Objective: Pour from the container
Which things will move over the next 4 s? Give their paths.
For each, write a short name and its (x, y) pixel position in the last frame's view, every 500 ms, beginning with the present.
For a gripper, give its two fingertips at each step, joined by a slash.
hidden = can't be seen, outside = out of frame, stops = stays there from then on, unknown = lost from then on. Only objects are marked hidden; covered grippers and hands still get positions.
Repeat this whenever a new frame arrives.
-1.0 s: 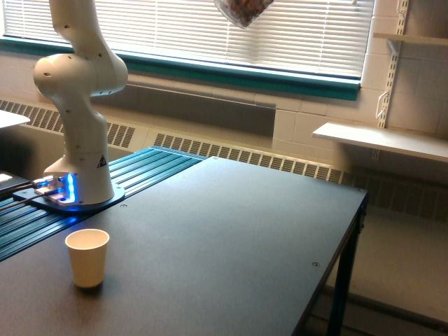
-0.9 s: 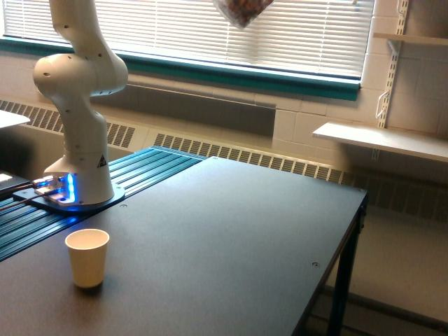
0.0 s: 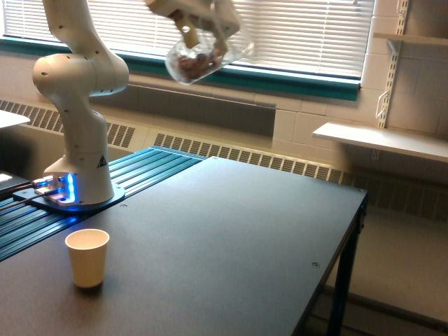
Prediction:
clear plastic container: (209, 52) (155, 83) (105, 100) (69, 132) (66, 156) (73, 176) (77, 177) (81, 176) (84, 176)
white paper cup: (87, 258) (87, 258) (87, 258) (87, 258) (87, 258) (87, 255) (92, 255) (98, 255) (98, 255)
pile of wrapped candies: (198, 64) (142, 92) (95, 109) (60, 132) (59, 157) (68, 179) (86, 219) (96, 260) (97, 262)
red and white wrapped candy: (203, 64) (148, 92) (102, 110) (66, 138) (67, 169) (113, 224) (204, 269) (234, 270) (234, 270)
gripper: (204, 51)/(207, 52) (148, 85)/(151, 85) (98, 100)/(103, 100) (62, 130)/(66, 130) (59, 156)/(63, 156) (66, 173)/(70, 173) (70, 173)/(74, 172) (72, 172)/(75, 171) (79, 171)/(83, 171)

